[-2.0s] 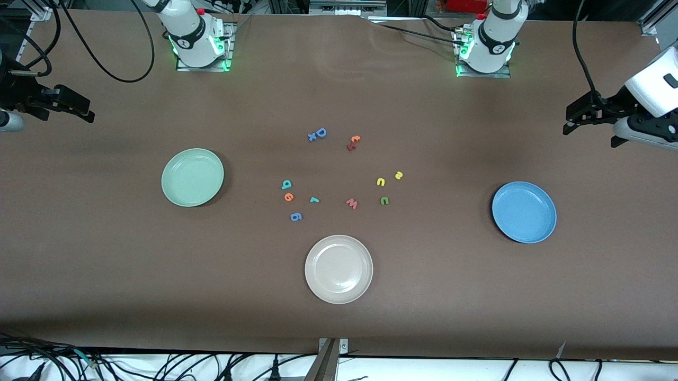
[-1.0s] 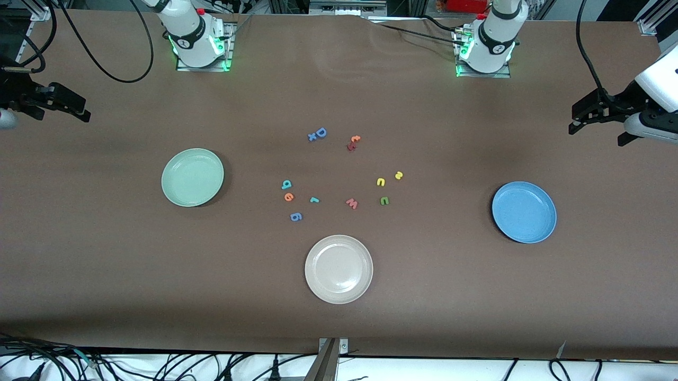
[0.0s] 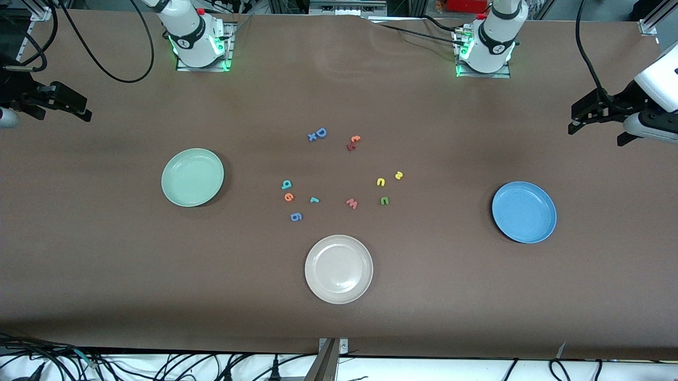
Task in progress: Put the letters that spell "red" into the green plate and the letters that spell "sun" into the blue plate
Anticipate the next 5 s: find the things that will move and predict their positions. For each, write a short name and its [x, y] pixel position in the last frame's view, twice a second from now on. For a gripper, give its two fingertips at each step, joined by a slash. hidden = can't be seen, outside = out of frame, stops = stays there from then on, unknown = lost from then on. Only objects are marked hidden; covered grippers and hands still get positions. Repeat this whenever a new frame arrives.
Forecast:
robot's right gripper: [46, 116]/[88, 118] [46, 116]/[89, 118] [46, 116]/[89, 118] [46, 116]/[89, 118] [49, 116]/[91, 118] [49, 116]/[91, 118] [49, 116]/[91, 118] [49, 116]/[92, 118] [50, 116]/[93, 117] [52, 115]/[94, 116] [63, 127]/[105, 128]

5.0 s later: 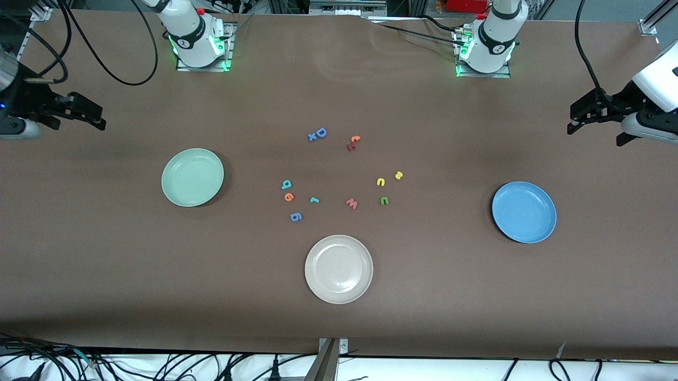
orange letter e: [288, 197] [288, 197] [288, 197] [288, 197] [288, 197] [288, 197] [288, 197] [288, 197] [288, 197] [284, 197] [238, 200]
robot's left gripper: [570, 130]/[616, 141] [569, 130]/[615, 141] [567, 134]/[612, 145] [560, 147]/[602, 156] [534, 160]/[573, 165] [511, 169]/[545, 175] [499, 172]/[531, 179] [453, 180]/[483, 186] [427, 163]/[456, 172] [410, 154]/[435, 166] [398, 157]/[420, 169]
robot's right gripper: [63, 127]/[105, 128] [123, 145]/[162, 140] [165, 165]/[200, 159] [233, 183]/[265, 176] [268, 194]/[297, 187] [271, 197]/[297, 192] [275, 196]/[293, 192] [277, 199]/[294, 195] [281, 199]/[292, 196] [281, 199]/[289, 197] [219, 199]/[228, 197]

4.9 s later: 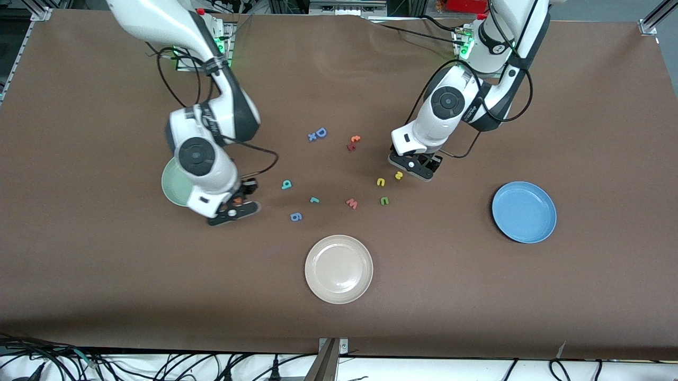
orange letter e: [238, 200] hidden hidden hidden [186, 180] stops
robot's left gripper: [399, 157]/[422, 169] [394, 160]/[413, 171] [395, 165]/[412, 176] [393, 166]/[409, 176] [394, 169]/[406, 176] [394, 170]/[405, 177] [396, 173]/[402, 177] [419, 189]/[425, 192] [492, 193]/[500, 196] [526, 189]/[533, 191] [529, 201]/[536, 201]
robot's right gripper: [231, 200]/[241, 197] [182, 186]/[191, 184] [175, 181]/[191, 179] [193, 177]/[216, 176] [236, 167]/[258, 173] [270, 167]/[287, 179] [281, 178]/[291, 193] [280, 180]/[288, 194] [283, 184]/[287, 191] [274, 183]/[279, 189] [221, 185]/[228, 190]

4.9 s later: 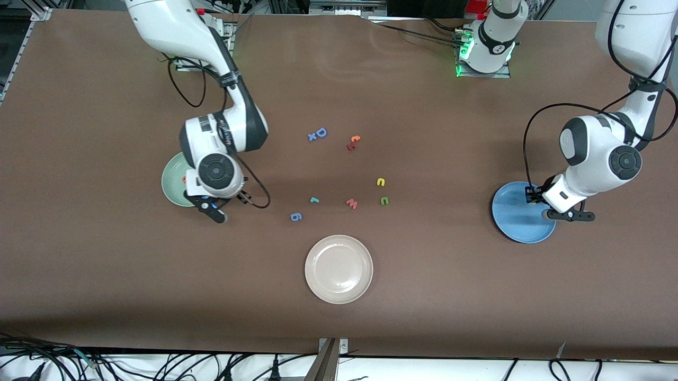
robot's left gripper: [529, 199]/[536, 200] [530, 202]/[537, 203] [526, 209]/[539, 210] [456, 195]/[476, 201] [391, 175]/[410, 179] [372, 183]/[389, 186] [370, 182]/[388, 185] [375, 178]/[391, 181] stops
robot's right gripper: [228, 186]/[235, 191] [194, 172]/[201, 177] [184, 158]/[191, 163] [185, 152]/[201, 166] [190, 159]/[214, 177] [225, 169]/[248, 185] [272, 184]/[291, 204] [303, 192]/[318, 213] [310, 196]/[319, 209] [314, 199]/[319, 205] [315, 199]/[319, 205]

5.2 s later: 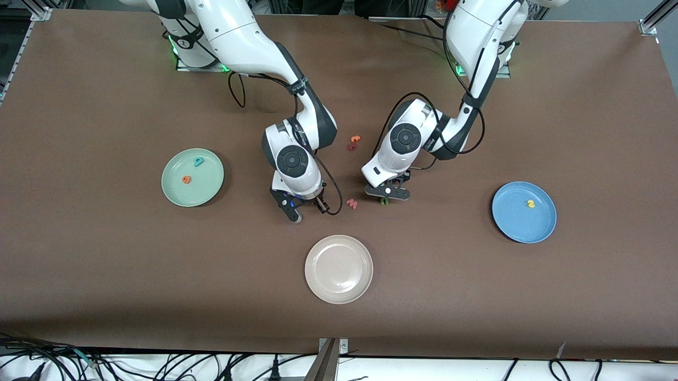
robot's left gripper: [374, 178]/[390, 180] [375, 179]/[390, 182] [374, 178]/[390, 181] [377, 179]/[389, 181] [380, 181]/[387, 182] [419, 203]/[427, 205] [492, 211]/[500, 215] [518, 207]/[525, 211] [511, 205]/[520, 210] [499, 205]/[514, 214] [421, 189]/[437, 194]
robot's right gripper: [314, 199]/[319, 205] [309, 197]/[314, 203] [275, 199]/[281, 205] [259, 201]/[265, 206] [222, 197]/[229, 201] [195, 181]/[201, 185] [196, 175]/[204, 180] [189, 169]/[213, 183] [185, 171]/[215, 183] [163, 176]/[198, 184] [78, 146]/[119, 152]

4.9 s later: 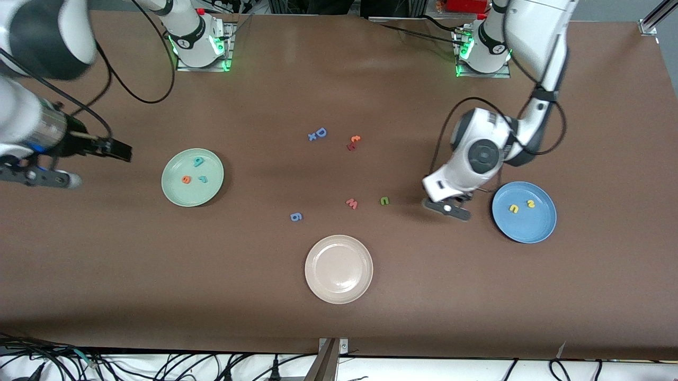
robot's left gripper: [432, 192]/[448, 198] [395, 195]/[411, 193] [382, 199]/[397, 197] [374, 199]/[390, 196] [378, 200]/[393, 198] [381, 201]/[391, 199] [387, 203]/[394, 203] [438, 210]/[447, 211] [494, 201]/[501, 204] [517, 199]/[525, 202] [511, 195]/[520, 199]
robot's right gripper: [88, 151]/[128, 158] [50, 131]/[90, 136] [55, 123]/[96, 125] [59, 125]/[100, 127] [61, 125]/[102, 127] [60, 125]/[101, 127] [59, 125]/[100, 127] [55, 129]/[97, 132] stops

